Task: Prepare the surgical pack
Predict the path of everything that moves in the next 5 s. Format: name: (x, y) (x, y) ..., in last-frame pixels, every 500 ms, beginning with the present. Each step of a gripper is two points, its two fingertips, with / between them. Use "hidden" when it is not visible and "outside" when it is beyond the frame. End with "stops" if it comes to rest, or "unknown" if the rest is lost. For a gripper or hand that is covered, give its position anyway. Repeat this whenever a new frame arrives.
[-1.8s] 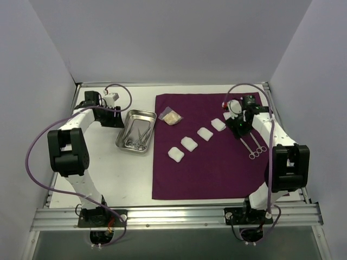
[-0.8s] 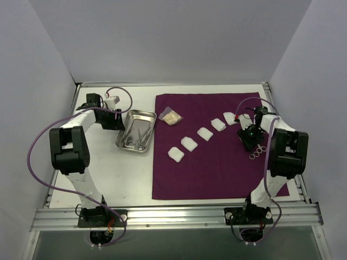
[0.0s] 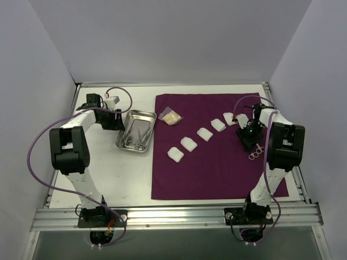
steel scissors: (248, 149) (243, 150) (243, 150) (243, 150) (243, 150) (243, 150) (243, 150) (239, 146) (236, 143) (226, 138) (185, 123)
white gauze pad: (176, 154) (171, 153) stops
robot's right gripper: (246, 150)/(250, 147) (243, 151)/(245, 148) (239, 149)/(242, 145) (237, 151)/(241, 147) (241, 151)/(245, 148) (239, 150)/(242, 148) (242, 151)/(245, 149) (243, 149)/(243, 149) (234, 148)/(234, 147) (231, 138)/(231, 138) (200, 121)/(200, 121)

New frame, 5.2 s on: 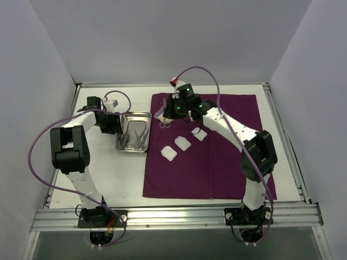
steel scissors: (165, 116) (154, 123) (144, 131) (134, 138) stops
steel scissors: hidden hidden hidden (250, 144) (250, 144) hidden (250, 144) (250, 144) (250, 144) (250, 144) (245, 138)
robot's right gripper: (164, 115)/(165, 115) (133, 123)/(133, 123) (133, 133)/(133, 133) (133, 137)/(134, 137) (132, 134)/(135, 134) (205, 83)/(212, 81) (253, 129)/(258, 127) (249, 143)/(254, 140) (248, 145)/(252, 143) stops

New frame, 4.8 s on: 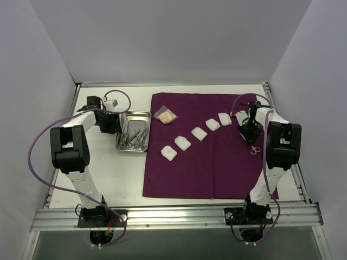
steel scissors: (250, 144) (234, 126) (206, 106) (146, 114) (136, 131) (138, 136) stops
robot's left gripper: (114, 133)/(122, 133) (114, 133)/(122, 133) (114, 133)/(122, 133) (114, 133)/(122, 133) (114, 133)/(122, 133) (114, 133)/(122, 133) (114, 133)/(122, 133) (113, 130)/(121, 130) (107, 121)/(116, 122) (93, 123)/(105, 125) (98, 134)/(111, 137)
robot's right gripper: (250, 145)/(250, 144) (247, 141)/(247, 141) (206, 103)/(206, 103) (135, 112)/(136, 112) (135, 130)/(135, 130) (136, 135)/(136, 135) (136, 137)/(139, 138) (137, 124)/(145, 124) (192, 97)/(206, 96) (196, 112)/(213, 108) (170, 149)/(177, 144)

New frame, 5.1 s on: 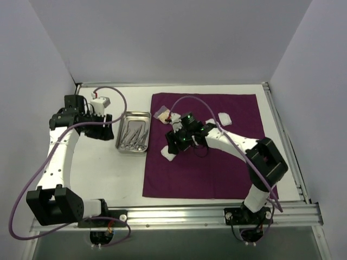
white gauze pad: (169, 153) (169, 153) (169, 153) (169, 153) (169, 153) (168, 153) (168, 152) (173, 148) (182, 141) stops
robot's left gripper: (103, 134)/(114, 137) (121, 137)/(130, 141) (119, 136)/(129, 141) (119, 136)/(129, 141) (119, 136)/(129, 141) (119, 136)/(129, 141) (118, 136)/(128, 140) (118, 135)/(128, 140) (121, 136)/(131, 142) stops
robot's right gripper: (170, 151)/(175, 147) (165, 152)/(169, 148) (168, 156)/(172, 152) (170, 153)/(173, 150) (171, 152)/(174, 149) (168, 153)/(171, 150) (168, 152)/(168, 152) (167, 143)/(167, 143) (185, 139)/(185, 139) (183, 142)/(183, 142) (183, 142)/(183, 142)

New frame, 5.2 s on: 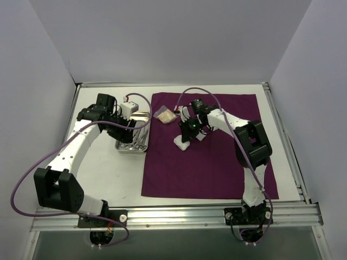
white gauze pad: (182, 141) (182, 140) (182, 142) (182, 142) (181, 142) (180, 142) (179, 143) (179, 142) (166, 132) (133, 112) (126, 120)
white gauze pad: (182, 143) (182, 143) (182, 143) (182, 143) (181, 143) (180, 143) (180, 143) (179, 142) (166, 133) (133, 113) (127, 121)
robot's left gripper: (123, 136)/(133, 141) (123, 136)/(133, 141) (123, 135)/(133, 141) (123, 135)/(133, 141) (123, 135)/(133, 141) (123, 135)/(132, 141) (123, 135)/(132, 141) (123, 135)/(132, 141) (117, 132)/(128, 138) (90, 125)/(102, 126) (100, 131)/(110, 132)
robot's right gripper: (183, 141)/(183, 141) (182, 138)/(182, 138) (182, 141)/(183, 141) (180, 143)/(185, 139) (181, 142)/(187, 138) (178, 142)/(183, 139) (177, 144)/(181, 141) (177, 144)/(178, 143) (171, 128)/(171, 128) (130, 113)/(130, 113) (124, 121)/(125, 121)

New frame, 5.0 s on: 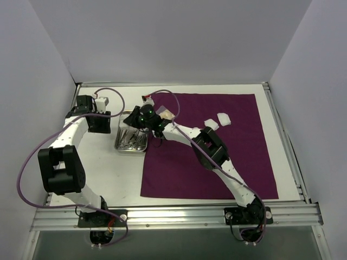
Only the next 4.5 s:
robot's left gripper: (101, 131)/(111, 132) (105, 133)/(114, 134) (107, 134)/(116, 135) (107, 134)/(116, 135) (106, 130)/(115, 131) (102, 121)/(112, 122) (115, 113)/(124, 115) (150, 113)/(157, 115) (165, 125)/(171, 128) (165, 126)/(171, 129)
robot's right gripper: (124, 121)/(125, 121) (125, 124)/(125, 124) (124, 121)/(127, 123) (124, 119)/(130, 121) (119, 117)/(127, 116) (171, 106)/(191, 98) (197, 116)/(213, 111) (203, 125)/(209, 124) (202, 131)/(207, 129) (200, 133)/(204, 131)

